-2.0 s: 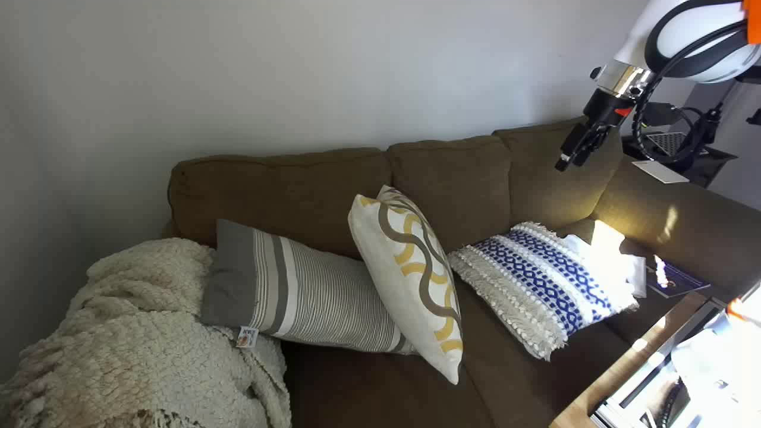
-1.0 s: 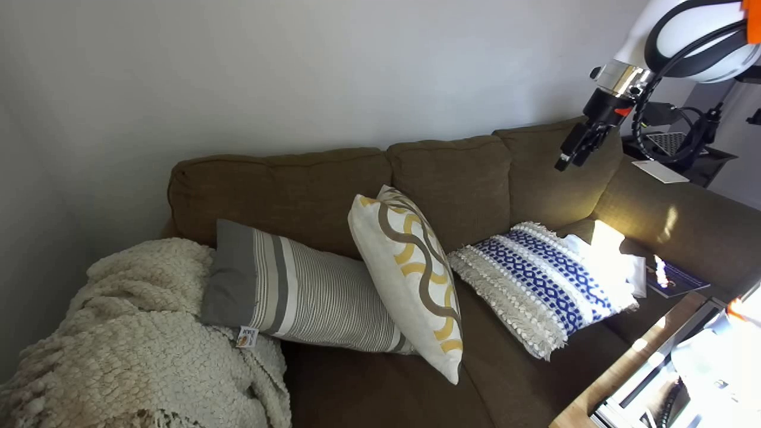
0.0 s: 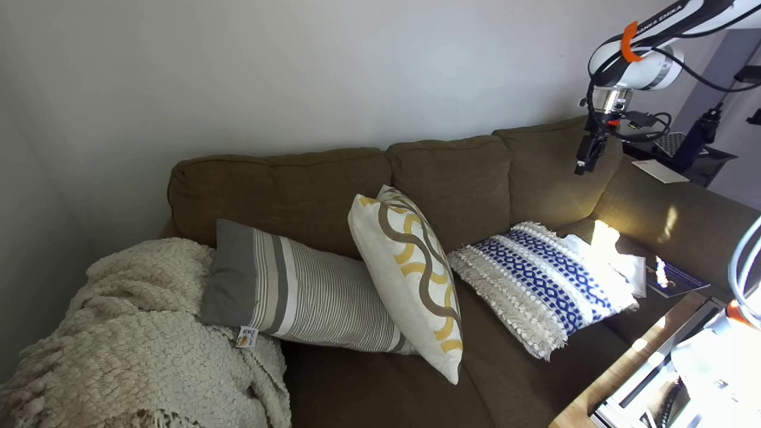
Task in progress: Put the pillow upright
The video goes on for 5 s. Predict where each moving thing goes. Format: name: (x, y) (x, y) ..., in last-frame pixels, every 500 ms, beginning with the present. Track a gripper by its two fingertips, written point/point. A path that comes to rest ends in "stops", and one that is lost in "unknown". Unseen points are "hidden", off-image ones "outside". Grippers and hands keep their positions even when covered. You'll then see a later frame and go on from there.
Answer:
gripper: (589, 171)/(580, 174) (596, 180)/(588, 180) (597, 197)/(586, 197) (610, 227)/(598, 222) (610, 229)/(598, 224) (606, 243)/(597, 241) (603, 252)/(594, 246) (586, 255)/(578, 254) (569, 266)/(566, 264) stops

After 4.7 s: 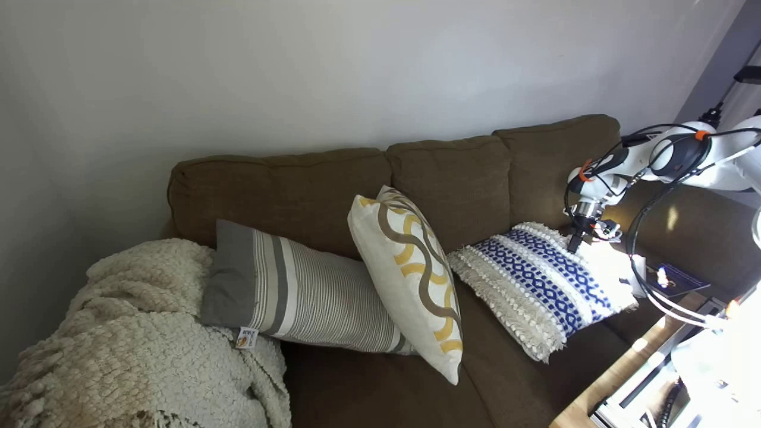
blue and white patterned pillow: (542, 285) (540, 284) (538, 283) (539, 282) (541, 275) (543, 259) (534, 246) (524, 232) (522, 233) (516, 218) (517, 214)
gripper: (569, 264)/(569, 263) (563, 259)/(564, 260) (551, 254)/(552, 256) (553, 251)/(554, 253) (562, 229)/(562, 232) (554, 204)/(554, 208) (540, 185)/(541, 188) (539, 180)/(541, 184) (535, 186)/(537, 190) (527, 168)/(531, 171) (533, 157)/(537, 159)

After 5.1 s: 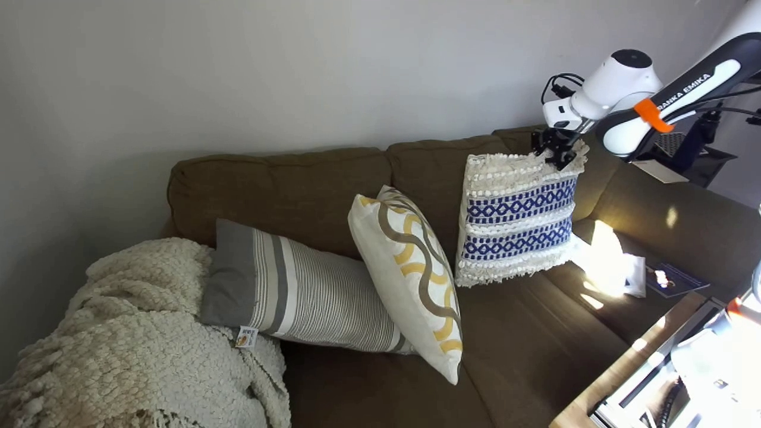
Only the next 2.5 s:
blue and white patterned pillow: (518, 215) (523, 234) (520, 232) (503, 235) (493, 227) (492, 228)
gripper: (533, 162)/(537, 165) (539, 179)/(544, 182) (535, 177)/(539, 180) (513, 179)/(516, 182) (497, 171)/(500, 174) (489, 157)/(503, 168)

